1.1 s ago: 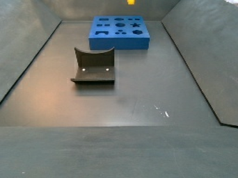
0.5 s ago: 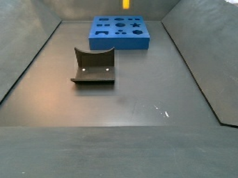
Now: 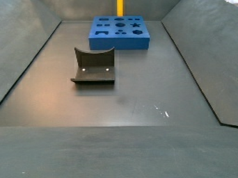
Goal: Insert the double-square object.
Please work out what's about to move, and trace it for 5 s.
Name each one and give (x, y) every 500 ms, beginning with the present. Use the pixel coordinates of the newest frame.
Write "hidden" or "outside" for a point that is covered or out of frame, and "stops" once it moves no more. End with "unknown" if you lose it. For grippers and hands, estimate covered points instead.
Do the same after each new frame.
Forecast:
yellow double-square peg: (120, 8) (115, 6) (110, 7) (105, 5) (103, 5) (102, 6) (103, 7) (105, 9) (101, 10) stops

